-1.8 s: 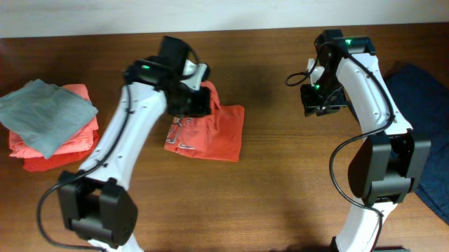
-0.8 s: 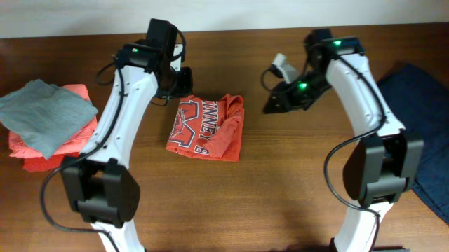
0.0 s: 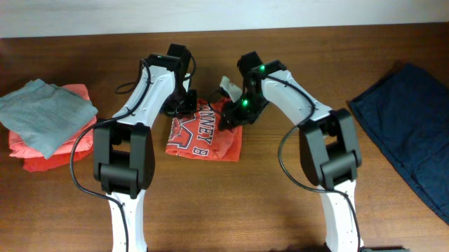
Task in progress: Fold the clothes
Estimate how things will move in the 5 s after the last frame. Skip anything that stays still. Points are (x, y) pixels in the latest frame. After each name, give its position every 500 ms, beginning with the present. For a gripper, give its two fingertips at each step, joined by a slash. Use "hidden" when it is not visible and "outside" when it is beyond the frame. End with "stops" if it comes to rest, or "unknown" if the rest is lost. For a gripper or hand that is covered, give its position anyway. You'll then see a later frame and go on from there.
red printed T-shirt: (206, 131) (210, 134) (207, 145) (207, 145) (207, 145) (207, 145) (207, 145) (208, 145) stops
robot's left gripper: (181, 116)/(188, 116) (179, 127)/(182, 127) (170, 120)/(184, 119) (199, 115)/(203, 116) (194, 118)/(197, 119) (174, 130)/(180, 130) (175, 139)/(180, 138) (174, 139)/(180, 138) (175, 139)/(181, 138) (171, 115)/(184, 114) (174, 122)/(185, 121)
robot's right gripper: (221, 130)/(227, 129) (246, 133)/(250, 132) (270, 116)/(274, 116) (277, 116)/(281, 116) (239, 116)/(250, 110) (225, 115)/(239, 105) (218, 117)/(229, 108) (222, 115)/(222, 115) (237, 106)/(238, 106) (264, 113)/(267, 113) (240, 152)/(242, 151)

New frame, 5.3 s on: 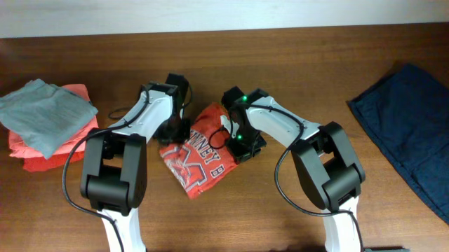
red printed T-shirt: (203, 150) (207, 149) (208, 148) (210, 148) (213, 150) (220, 158) (206, 153) (152, 129) (87, 112) (48, 113) (44, 123)
robot's left gripper: (171, 144)/(178, 144) (177, 158)/(178, 158) (166, 132)/(185, 130) (177, 122)/(195, 121) (201, 130)/(207, 129) (213, 138)/(222, 138) (212, 143)/(213, 143) (140, 107)/(141, 107) (68, 89)/(71, 88) (4, 106)/(7, 104) outside
robot's right gripper: (237, 162)/(243, 160) (254, 136)/(260, 134) (239, 120)/(243, 119) (235, 123)/(239, 122) (235, 123)/(239, 122) (249, 120)/(253, 119) (264, 118)/(268, 117) (296, 111)/(301, 111) stops

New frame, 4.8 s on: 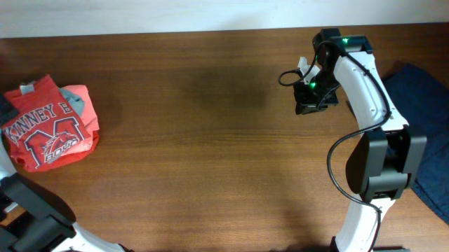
robot's left gripper: outside/(2, 109) (1, 83)/(1, 83) (125, 73)/(127, 73) (137, 75)/(174, 80) (134, 101)/(172, 106) (122, 151)/(163, 158) stops
robot's right gripper: (297, 113)/(302, 112) (297, 113)/(302, 112) (301, 85)/(307, 84) (298, 87)/(331, 86) (311, 92)/(352, 87) (321, 157)/(362, 153) (318, 156)/(358, 153) (334, 171)/(379, 167) (327, 165)/(369, 162) (315, 152)/(352, 151) (313, 153)/(350, 151)

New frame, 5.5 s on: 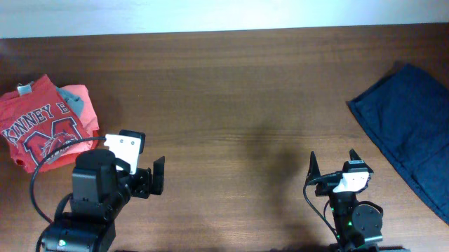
robot's left gripper: (122, 152)/(163, 159) (111, 163)/(153, 167) (112, 170)/(152, 171) (112, 162)/(151, 162) stops

